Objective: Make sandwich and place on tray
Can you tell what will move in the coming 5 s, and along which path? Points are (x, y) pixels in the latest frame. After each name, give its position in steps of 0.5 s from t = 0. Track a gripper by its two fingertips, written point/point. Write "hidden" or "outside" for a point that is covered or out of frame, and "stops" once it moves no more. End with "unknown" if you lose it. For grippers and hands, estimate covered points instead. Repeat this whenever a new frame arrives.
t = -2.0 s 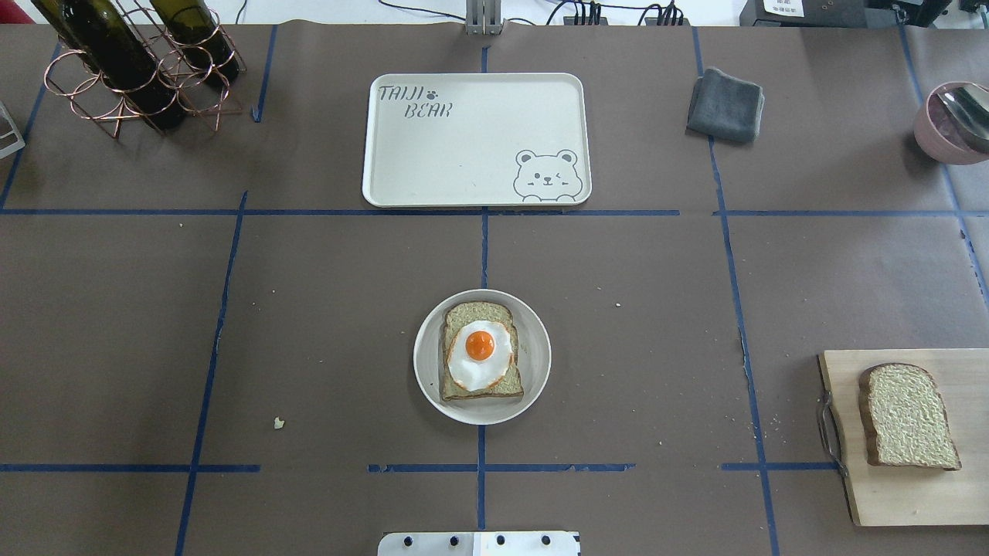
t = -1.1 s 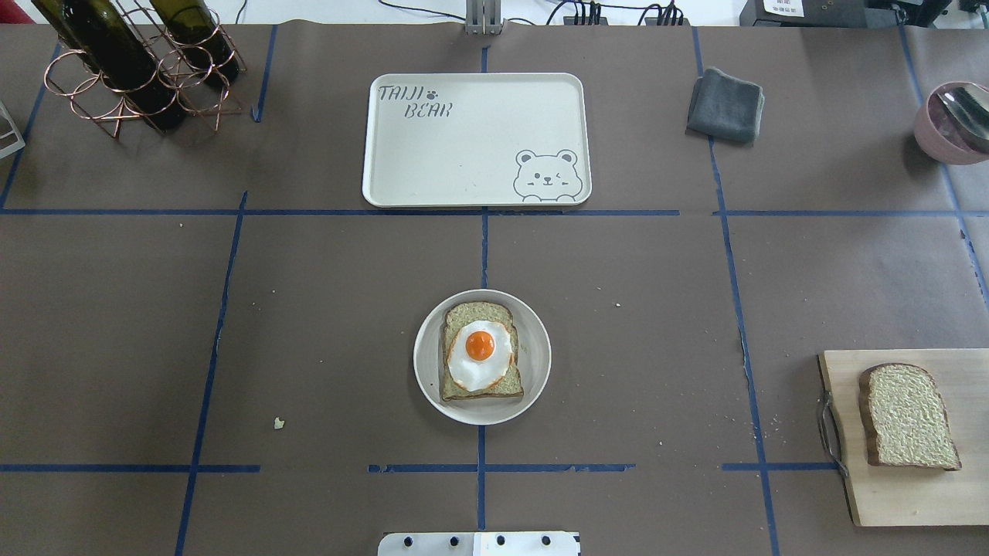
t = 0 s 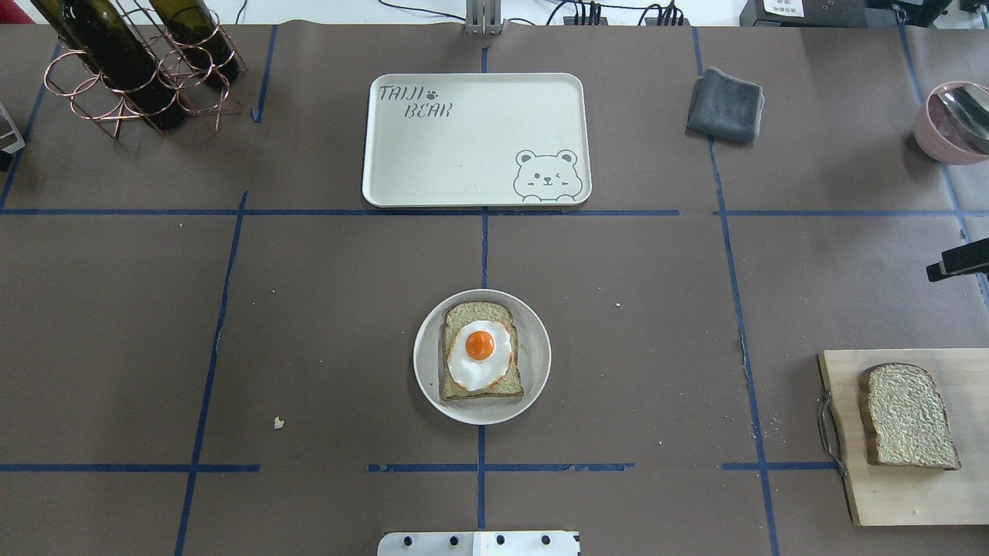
plain bread slice: (909, 415) (909, 415) (909, 415) (909, 415) (909, 415) (910, 416) (914, 417) (911, 417) (897, 416) (876, 410) (827, 389)
robot's left gripper: outside/(11, 167) (83, 187)/(136, 195) (144, 199)/(197, 201) (164, 199)/(216, 203) (171, 202)/(223, 206) (171, 203)/(223, 207) (170, 203)/(222, 206) (171, 203)/(223, 206) (171, 203)/(223, 206) (172, 203)/(224, 206) (188, 192)/(240, 196)
robot's right gripper: (931, 277)/(985, 279) (939, 343)/outside (925, 386)/(981, 389) (913, 407)/(965, 410) (914, 410)/(966, 413) (914, 417)/(963, 419) (921, 426)/(951, 427) (924, 425)/(939, 425) (923, 423)/(929, 423) (910, 416)/(912, 416) (860, 392)/(862, 392)

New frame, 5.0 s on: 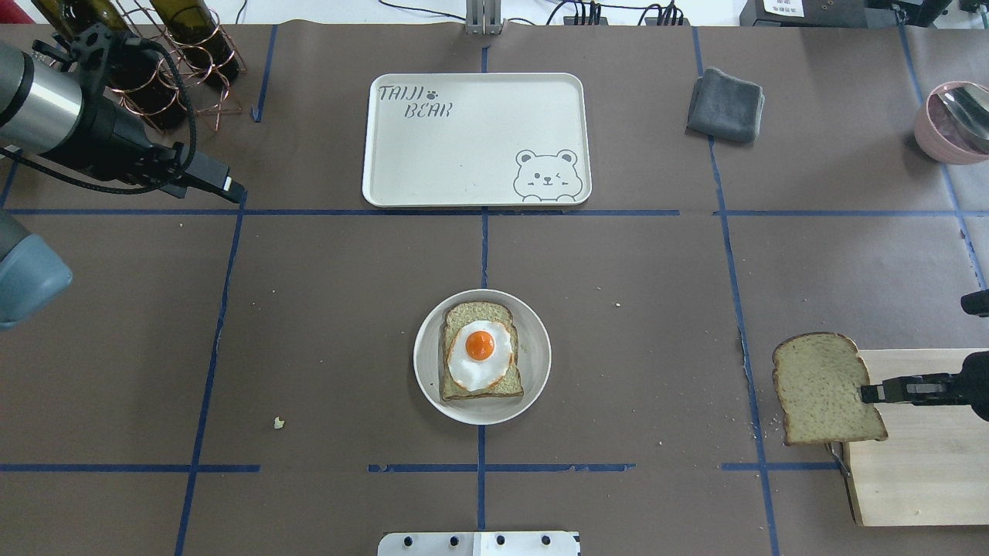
plain bread slice: (827, 389) (713, 332) (610, 331) (509, 339) (485, 344) stops
robot's left gripper: (188, 192)/(240, 196) (203, 180)/(252, 187) (204, 161)/(253, 166) (223, 176)/(275, 176) (251, 204)/(304, 200) (288, 234)/(341, 227) (336, 292)/(384, 286) (391, 336)/(417, 335) (409, 361)/(432, 360) (416, 364)/(428, 363) (416, 365)/(426, 364)
robot's right gripper: (860, 392)/(862, 392) (752, 341)/(754, 341) (600, 305)/(603, 306) (524, 348)/(526, 349) (519, 349)/(522, 349) (506, 341)/(528, 344) (529, 304)/(588, 317) (593, 283)/(657, 288) (621, 269)/(686, 270) (628, 267)/(693, 268) (629, 267)/(694, 269)

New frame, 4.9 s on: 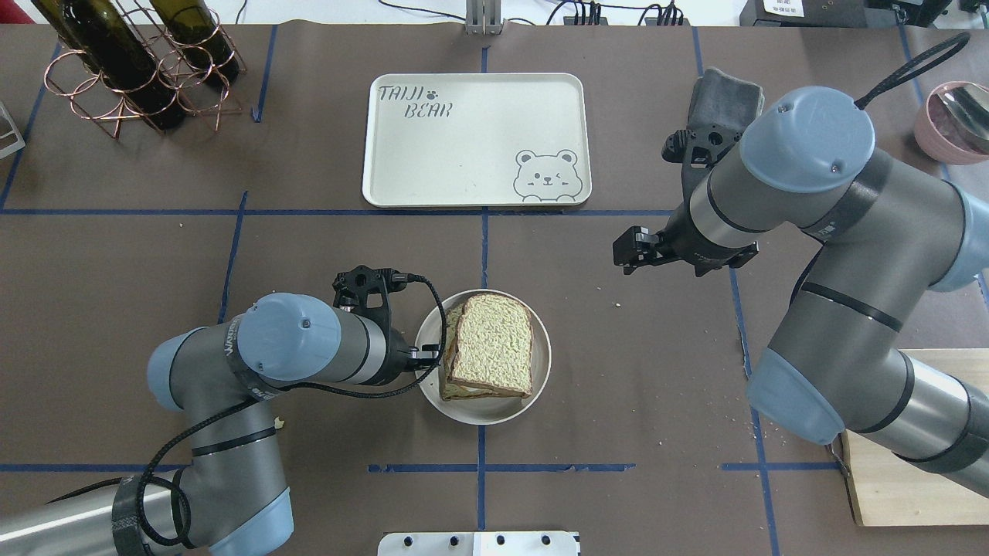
plain bread slice: (491, 344) (494, 345) (508, 347) (507, 260) (505, 172) (501, 121) (494, 117) (488, 114) stops
round white plate: (482, 357) (483, 357) (493, 355) (495, 274) (497, 192) (494, 143) (484, 139) (475, 135) stops
bread slice with fried egg: (481, 352) (482, 352) (490, 351) (492, 272) (495, 193) (492, 146) (484, 142) (475, 138) stops
robot's left gripper: (416, 364)/(426, 364) (418, 364)/(425, 364) (428, 356)/(430, 356) (437, 319)/(439, 317) (439, 240)/(441, 238) (438, 161)/(440, 159) (430, 162)/(432, 160) (431, 164)/(433, 162) (397, 190)/(423, 162) (319, 212)/(366, 185) (232, 203)/(290, 200)
robot's right gripper: (629, 267)/(694, 269) (630, 268)/(695, 269) (637, 265)/(702, 266) (673, 260)/(739, 260) (751, 250)/(817, 245) (888, 228)/(950, 215) (968, 222)/outside (981, 229)/outside (984, 229)/outside (985, 230)/outside outside

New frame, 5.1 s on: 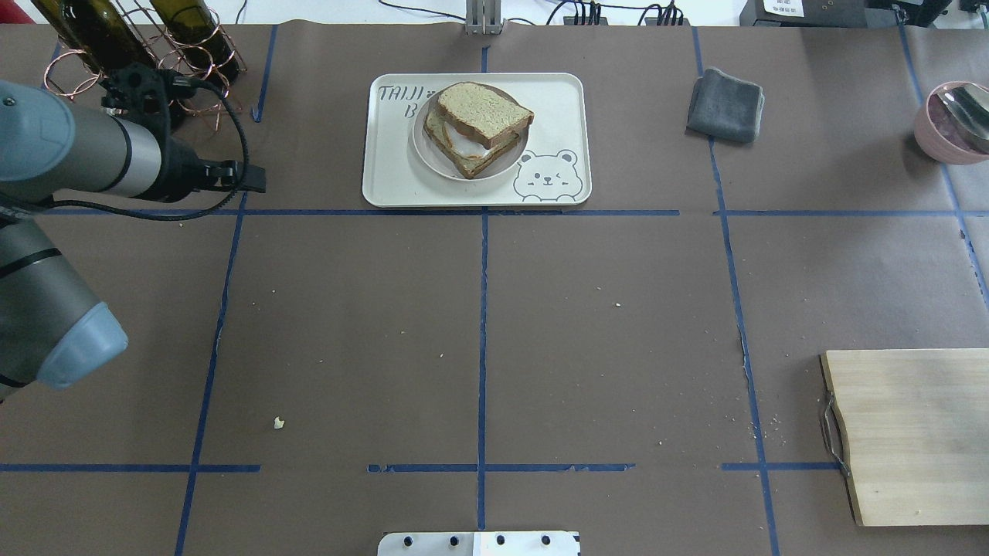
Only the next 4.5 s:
robot's left gripper: (202, 185)/(262, 185) (63, 124)/(130, 139) outside outside outside outside stops

